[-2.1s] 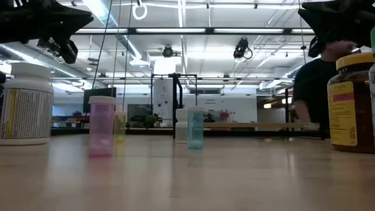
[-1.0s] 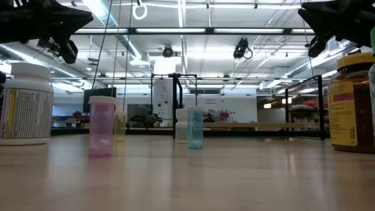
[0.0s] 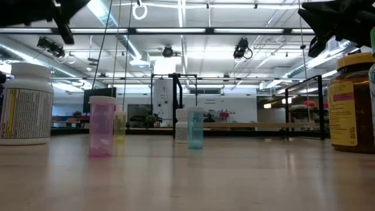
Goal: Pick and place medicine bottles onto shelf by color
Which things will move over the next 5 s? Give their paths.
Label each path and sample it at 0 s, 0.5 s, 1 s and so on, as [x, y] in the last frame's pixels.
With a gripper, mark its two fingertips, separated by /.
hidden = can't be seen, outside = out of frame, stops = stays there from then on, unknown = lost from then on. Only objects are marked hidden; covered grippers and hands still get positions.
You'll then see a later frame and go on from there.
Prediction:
robot's right gripper: [300, 8]/[297, 13] [299, 8]/[296, 13] outside outside outside outside outside outside/[242, 15] outside/[324, 24] [373, 0]/[367, 25] outside

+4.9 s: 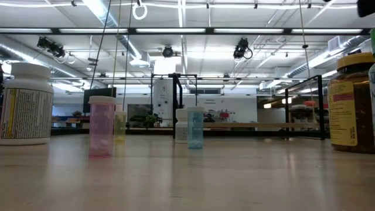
amber bottle with yellow cap: [357, 104] [357, 104] [357, 104] [357, 104] [357, 104] [358, 104] [346, 100] [315, 88] [289, 85] [280, 96] [277, 98]
robot's right gripper: outside outside outside [365, 40]/[358, 54] [352, 50]/[348, 63] [363, 66]/[353, 75] [373, 72]/[363, 80] [336, 58]/[333, 66] [280, 63]/[285, 66] [278, 82]/[284, 83] [274, 84]/[278, 83]

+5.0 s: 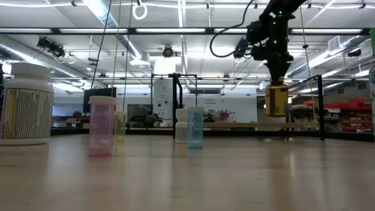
robot's left gripper: outside outside outside outside outside outside outside [36, 0]/outside [22, 47]/[33, 34] [36, 56]/[52, 48] [19, 74]/[34, 70]
robot's right gripper: [274, 84]/[278, 83] [275, 83]/[281, 84] [274, 90]/[280, 91] [273, 90]/[281, 90] [263, 68]/[273, 70] [251, 39]/[260, 51] [256, 5]/[266, 25] outside/[274, 8] outside/[275, 3] stops

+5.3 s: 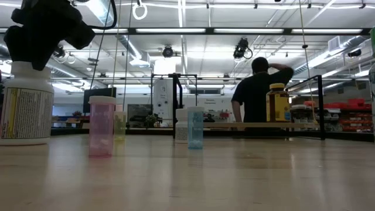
large white bottle with red label: [27, 104] [30, 104] [33, 103] [36, 103] [77, 67] [119, 29] [147, 8] [154, 7] [160, 8] [167, 5] [167, 4]
robot's left gripper: [20, 78]/[37, 71] [23, 78]/[43, 70] [27, 86]/[48, 78] [33, 84]/[49, 78] [74, 53]/[87, 40] [111, 18]/[119, 1] outside [140, 3]/outside outside outside outside
robot's right gripper: outside/[278, 2] outside/[279, 2] outside/[278, 2] outside/[279, 1] outside/[281, 1] outside/[279, 0] outside outside outside outside outside

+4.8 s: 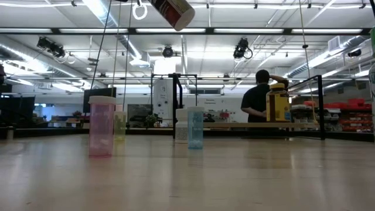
large white bottle with red label: [167, 5] [167, 4] [165, 5] [166, 4] [167, 2] [168, 0] [168, 0] [132, 6] [85, 40] [71, 85] [71, 102]
robot's left gripper: outside outside outside outside outside outside outside outside [78, 29]/[88, 17] [68, 71]/[77, 63] [68, 89]/[78, 81]
robot's right gripper: outside outside outside outside/[168, 0] outside outside outside outside outside/[196, 9] outside/[203, 14] outside/[204, 12]

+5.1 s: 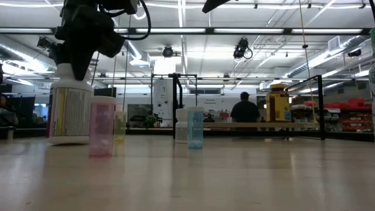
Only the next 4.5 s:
large white bottle with red label: [71, 104] [77, 105] [79, 105] [81, 104] stops
robot's left gripper: [71, 89]/[81, 82] [75, 90]/[86, 82] [68, 87]/[81, 77] [75, 88]/[96, 73] [76, 60]/[101, 31] [94, 8]/outside outside outside outside outside
robot's right gripper: outside/[205, 12] outside/[207, 9] outside/[208, 9] outside/[210, 11] outside/[209, 10] outside outside outside/[122, 11] outside/[119, 10] outside/[106, 25]

